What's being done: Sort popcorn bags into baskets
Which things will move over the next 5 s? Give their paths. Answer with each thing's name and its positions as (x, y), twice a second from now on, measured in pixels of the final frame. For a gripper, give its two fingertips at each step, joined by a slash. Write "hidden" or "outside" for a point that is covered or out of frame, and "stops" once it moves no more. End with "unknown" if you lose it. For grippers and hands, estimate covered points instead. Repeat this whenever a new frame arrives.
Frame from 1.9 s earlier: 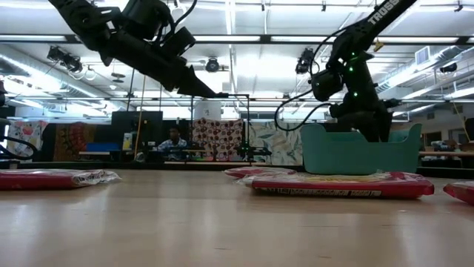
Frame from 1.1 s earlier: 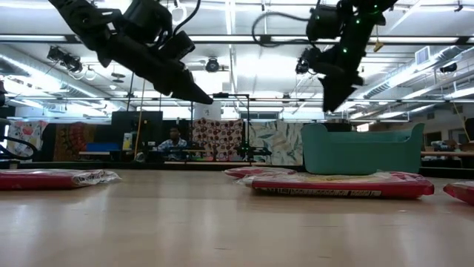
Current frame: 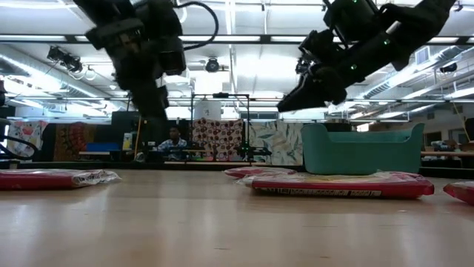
red popcorn bag: (50, 179) (50, 179) (55, 178) (115, 175) (172, 173) (172, 173) (174, 173) (175, 172) (187, 159) (205, 145) (215, 134)
red popcorn bag: (261, 173) (261, 173) (261, 173) (261, 173) (261, 173) (261, 173) (261, 173) (261, 173) (267, 173) (276, 173) (283, 173)
robot's left gripper: (166, 121)/(163, 111) (120, 151)/(117, 144) (48, 167)/(34, 156) (181, 159)/(176, 163) (147, 144)/(138, 149) (128, 160)/(121, 168) (128, 169)/(121, 179) (128, 171)/(127, 173) (142, 146)/(142, 146) (170, 111)/(170, 111) (181, 98)/(181, 98)
robot's right gripper: (278, 109)/(278, 106) (279, 105)/(278, 103) (279, 105)/(278, 104) (279, 104)/(278, 103) (281, 107)/(280, 106) (282, 107)/(280, 106) (282, 108)/(281, 107) (282, 108)/(281, 107) (269, 108)/(268, 103) (222, 119)/(224, 112) (210, 123)/(218, 115)

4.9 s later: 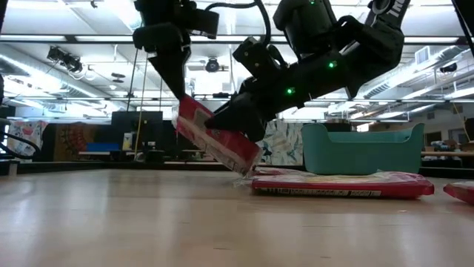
red popcorn bag: (217, 136) (205, 126) (226, 126) (249, 93) (286, 93) (327, 102) (352, 120) (367, 131) (366, 134) (364, 144) (364, 144)
red popcorn bag: (283, 173) (283, 173) (293, 173) (297, 173) stops
robot's left gripper: (181, 100)/(181, 100) (186, 83)/(186, 83) (190, 81)/(188, 81) (210, 64)/(211, 62) (214, 46)/(214, 44) (199, 58)/(200, 56) stops
robot's right gripper: (207, 123)/(214, 114) (216, 127)/(219, 124) (237, 132)/(238, 130) (258, 95)/(259, 93) (294, 77)/(294, 75) (337, 98)/(337, 96) (364, 119)/(364, 117) (370, 131)/(368, 127) (377, 133)/(374, 125) (384, 128)/(382, 119) (368, 122)/(369, 114)

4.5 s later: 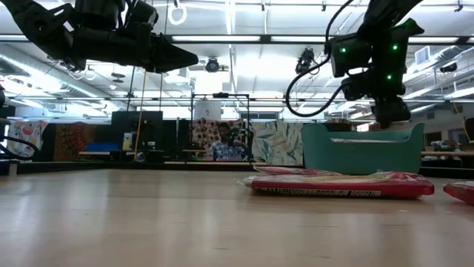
red popcorn bag: (338, 185) (338, 185) (338, 185) (338, 185) (344, 188) (364, 197) stops
robot's left gripper: (198, 61)/(199, 59) (198, 61)/(199, 59) (198, 61)/(199, 59) (198, 62)/(199, 59) (192, 85)/(194, 84) (197, 97)/(196, 95) (221, 126)/(219, 129) (228, 154)/(222, 165) (232, 157)/(225, 168) (235, 162)/(228, 171) (239, 164)/(229, 175)
robot's right gripper: (384, 128)/(382, 119) (368, 122)/(369, 114) (313, 121)/(314, 121) (291, 159)/(294, 155) (294, 172)/(290, 171) (305, 126)/(298, 126) (318, 134)/(311, 134) (319, 137)/(312, 137) (315, 133)/(309, 134) stops

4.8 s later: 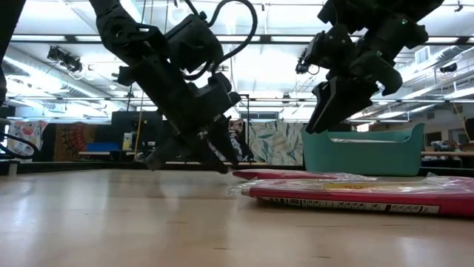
red popcorn bag: (298, 176) (302, 176) (306, 176) (316, 155) (321, 143) (325, 141) (328, 139) (341, 105) (356, 87) (372, 96) (373, 113)
robot's left gripper: (237, 164)/(228, 173) (243, 170)/(233, 181) (242, 176)/(240, 178) (259, 128)/(259, 128) (269, 108)/(269, 108) (272, 105)/(272, 105) (275, 101)/(275, 101) (253, 82)/(252, 81) (232, 50)/(231, 47) (228, 54)/(226, 48) (228, 53)/(226, 48)
robot's right gripper: (315, 130)/(308, 131) (314, 129)/(307, 130) (314, 129)/(308, 131) (301, 107)/(295, 107) (290, 108)/(289, 108) (291, 128)/(296, 122) (314, 141)/(315, 139) (336, 112)/(336, 111) (350, 88)/(350, 87) (368, 100)/(368, 98) (364, 125)/(363, 119)

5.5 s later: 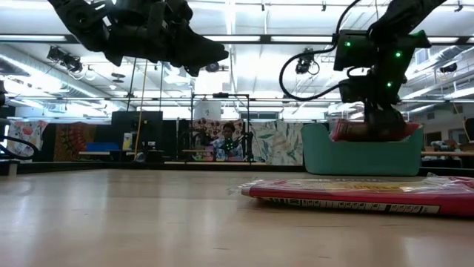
red popcorn bag: (364, 197) (364, 197) (364, 197) (364, 197) (364, 197) (345, 194) (265, 177) stops
robot's left gripper: (228, 55)/(225, 49) (228, 55)/(225, 50) (226, 60)/(222, 56) (227, 61)/(224, 57) (225, 69)/(222, 65) (220, 66)/(215, 60) (218, 73)/(213, 68) (214, 137)/(211, 138) (211, 137)/(206, 145) (223, 156)/(213, 174) (222, 169)/(216, 181)
robot's right gripper: (371, 138)/(367, 124) (367, 134)/(363, 120) (359, 122)/(358, 111) (338, 77)/(326, 90) (366, 127)/(330, 139) (331, 185)/(307, 180) (258, 147)/(258, 141) (301, 126)/(300, 121) (309, 125)/(310, 118) (302, 120)/(303, 114) (299, 116)/(300, 111)

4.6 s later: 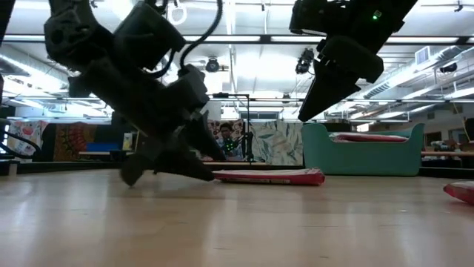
red popcorn bag: (265, 177) (267, 177) (267, 176) (270, 177) (270, 177) (272, 174) (281, 160) (307, 135) (309, 138) (343, 120) (367, 83)
robot's left gripper: (224, 160)/(214, 179) (219, 174)/(215, 181) (225, 160)/(225, 160) (234, 148)/(233, 148) (217, 167)/(210, 179) (218, 178)/(216, 181) (230, 153)/(230, 153) (246, 125)/(246, 125) (248, 118)/(248, 118) (249, 75)/(247, 74) (222, 59)/(221, 58)
robot's right gripper: (302, 119)/(303, 114) (298, 115)/(299, 110) (278, 99)/(279, 97) (280, 116)/(282, 113) (275, 112)/(278, 110) (276, 112)/(277, 111) (277, 113)/(276, 110) (284, 120)/(282, 113) (299, 130)/(298, 127) (340, 120)/(339, 118) (360, 77)/(360, 75)

